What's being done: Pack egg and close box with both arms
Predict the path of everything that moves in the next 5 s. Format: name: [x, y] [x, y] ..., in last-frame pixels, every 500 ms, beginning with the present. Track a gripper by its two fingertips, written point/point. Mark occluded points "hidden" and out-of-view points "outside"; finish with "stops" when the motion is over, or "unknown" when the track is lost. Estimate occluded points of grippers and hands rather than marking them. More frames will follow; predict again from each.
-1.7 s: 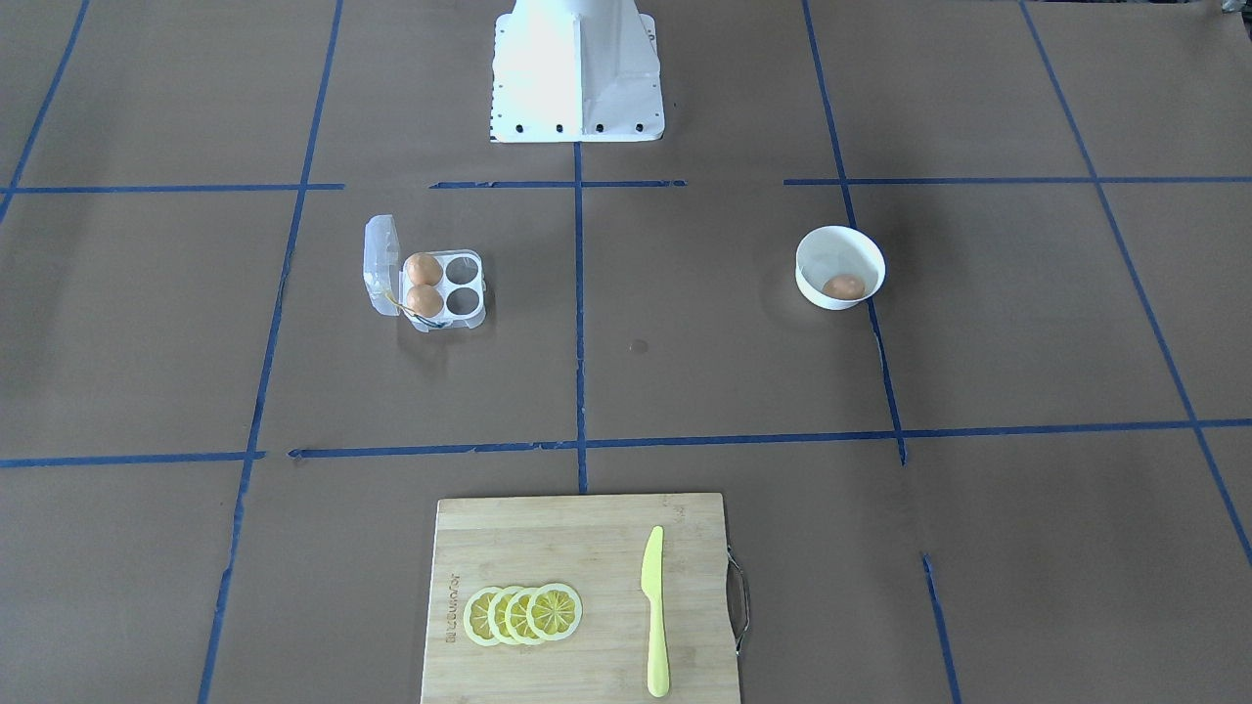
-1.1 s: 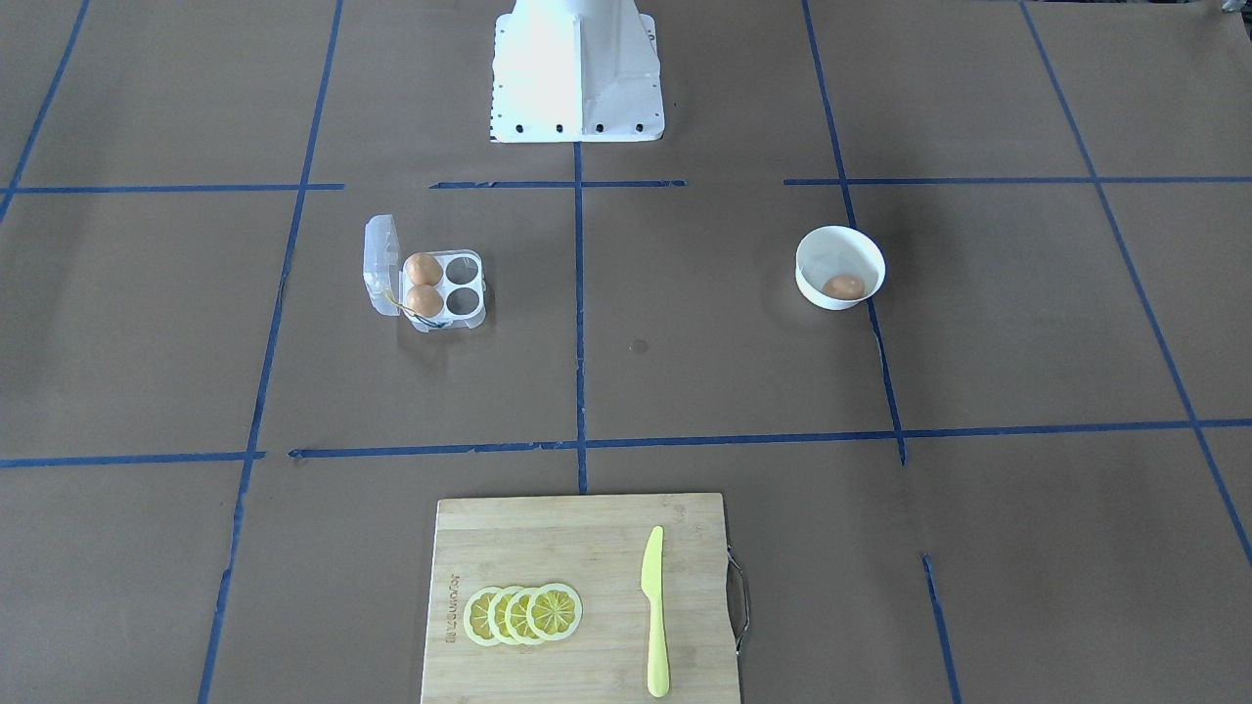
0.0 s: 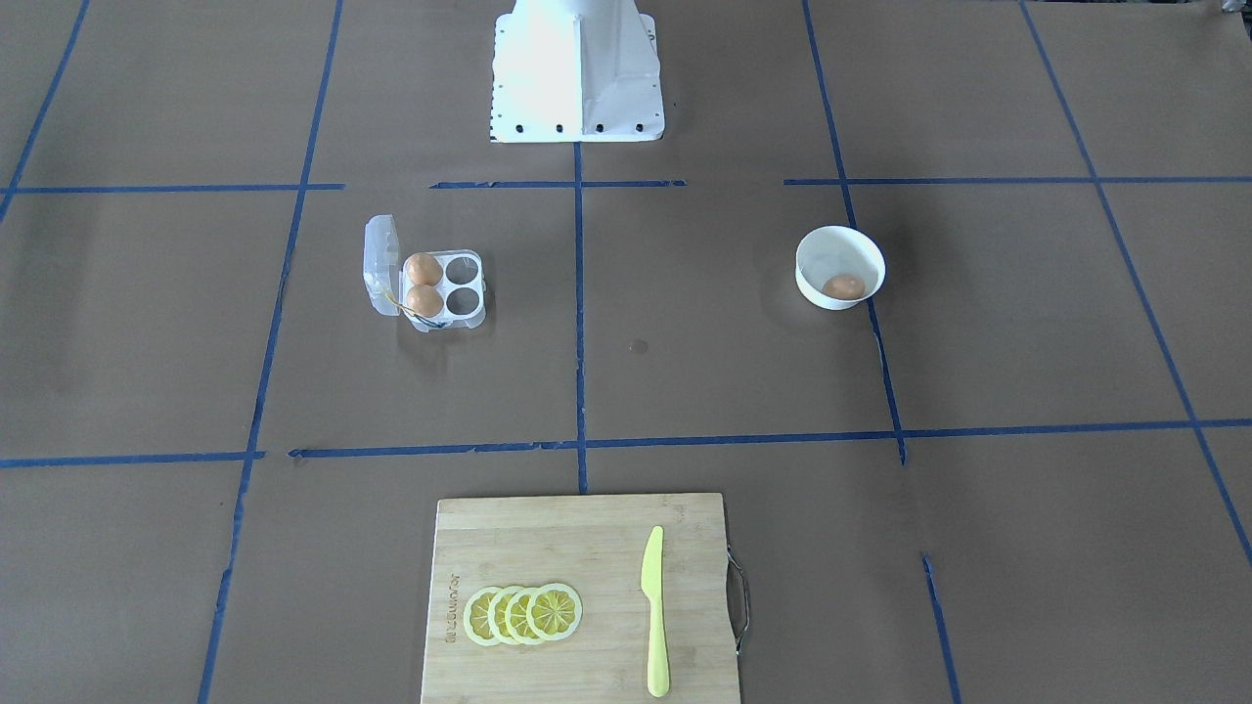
robot's left gripper: outside outside [1245, 378]/[1158, 325] [1021, 357]/[962, 303] [871, 302]/[831, 255] [849, 294]/[817, 253] [842, 292]/[815, 253] [851, 292]/[825, 254] [854, 292]/[830, 256] [856, 304]/[831, 269] [850, 308]/[825, 274]

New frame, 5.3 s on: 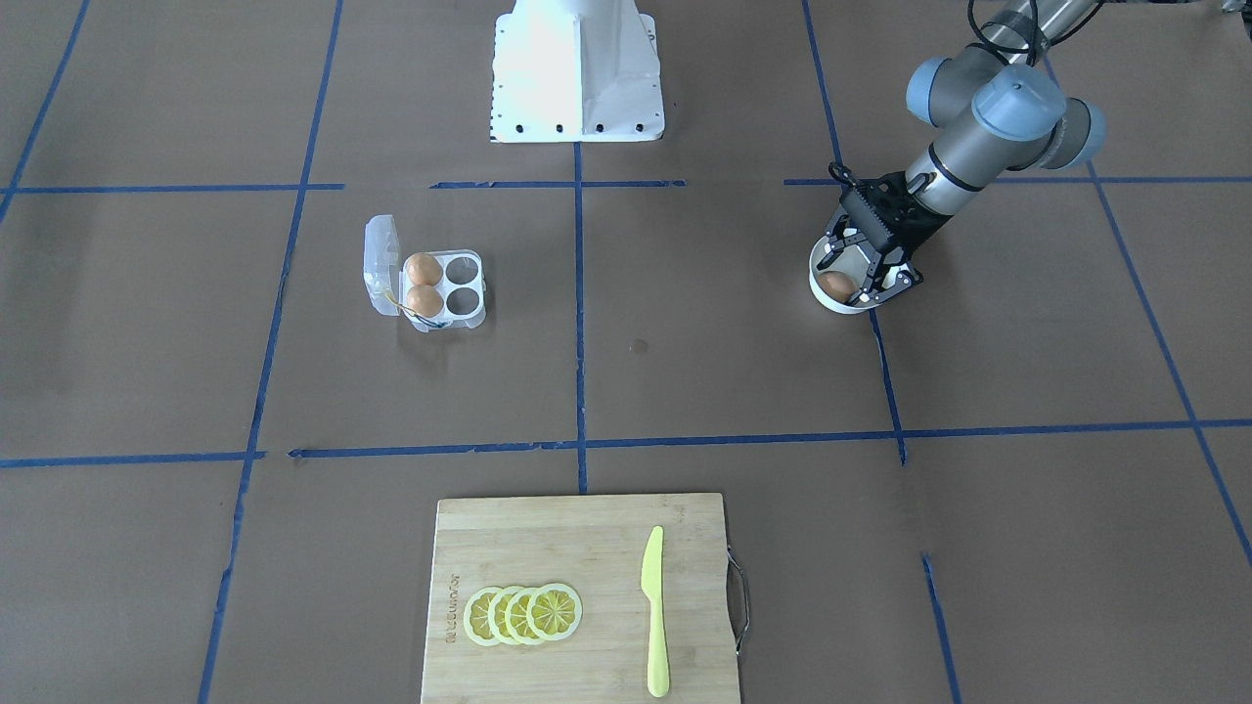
brown egg: [837, 286] [837, 283] [837, 281] [836, 276] [832, 260] [780, 244] [690, 229] [601, 217] [514, 210] [483, 223] [462, 237]
robot's left gripper: [849, 308]/[825, 274] [849, 308]/[825, 275] [846, 305]/[824, 275] [846, 301]/[827, 274] [845, 281]/[826, 252] [797, 274]/[777, 243] [695, 282]/[679, 247] [603, 244]/[591, 207] [522, 243]/[509, 209] [488, 253]/[474, 221] [483, 272]/[466, 242]

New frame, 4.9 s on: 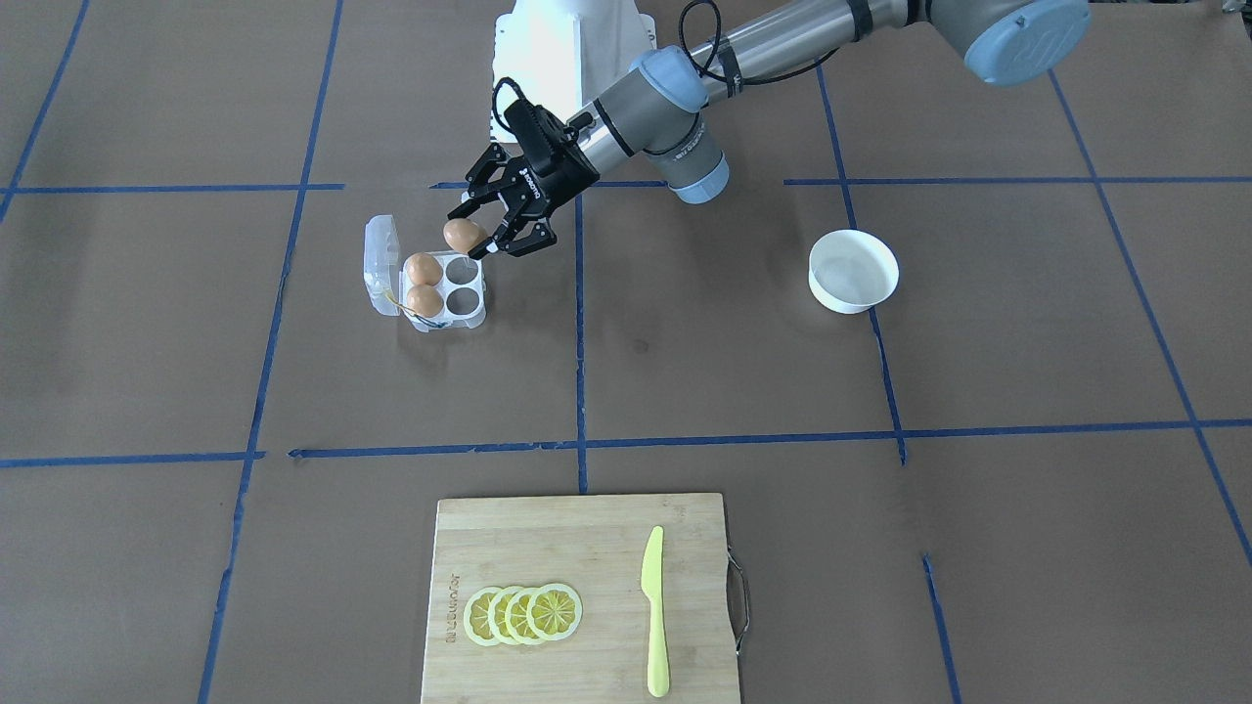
brown egg: [464, 235] [458, 242] [452, 249] [446, 256] [451, 259] [456, 263] stops
robot's left gripper: [482, 266]/[466, 235] [475, 282]/[457, 252] [471, 287]/[453, 257] [467, 284]/[449, 255] [470, 284]/[446, 245] [474, 282]/[442, 229] [478, 288]/[442, 234] [587, 293]/[540, 243] [781, 348]/[717, 304] [1073, 383]/[981, 354] outside

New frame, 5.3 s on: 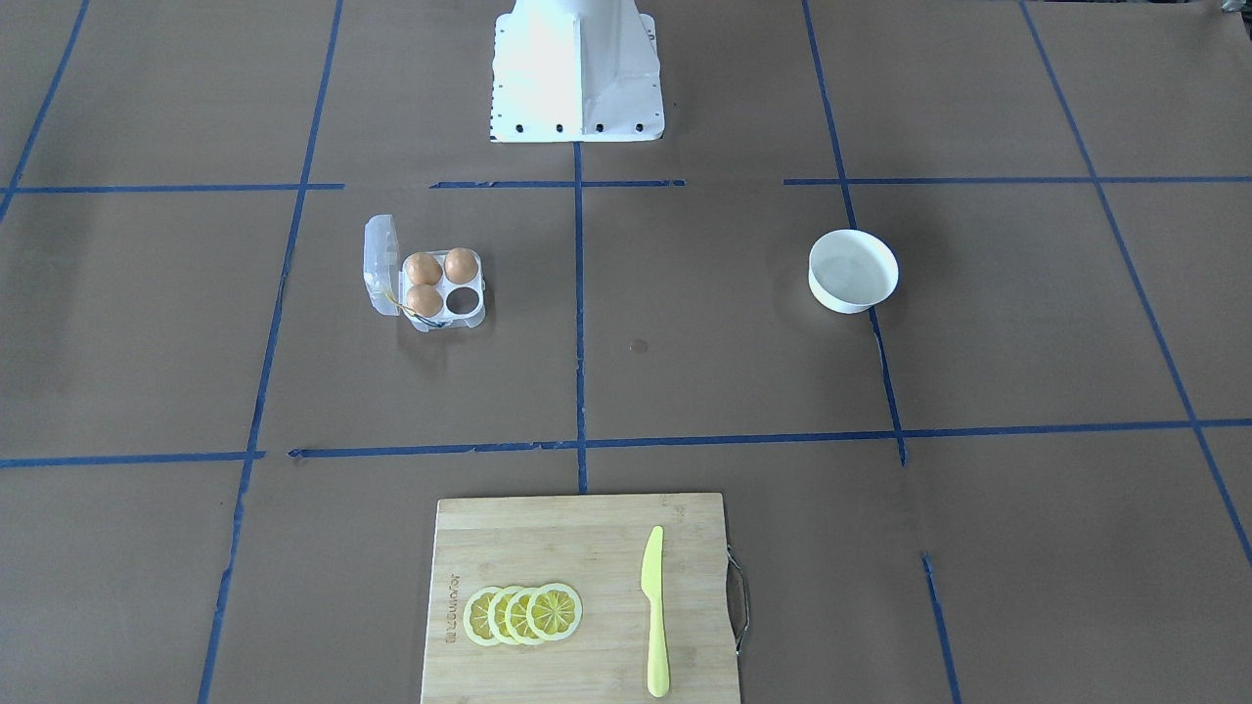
robot's right gripper: outside outside [113, 286]/[43, 305] [243, 273]/[212, 284] [383, 276]/[383, 276] [418, 273]/[418, 273] [356, 303]/[356, 303] [218, 332]/[218, 332] [6, 335]/[4, 336] outside outside

